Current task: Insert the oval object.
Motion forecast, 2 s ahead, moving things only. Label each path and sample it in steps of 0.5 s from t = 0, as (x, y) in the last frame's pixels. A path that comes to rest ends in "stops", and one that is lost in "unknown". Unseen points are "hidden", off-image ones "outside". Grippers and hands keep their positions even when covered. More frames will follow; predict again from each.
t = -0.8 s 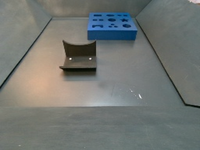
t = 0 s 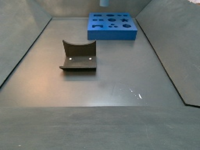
light blue oval peg: (104, 1) (112, 3) (113, 6) (113, 9) (114, 11)

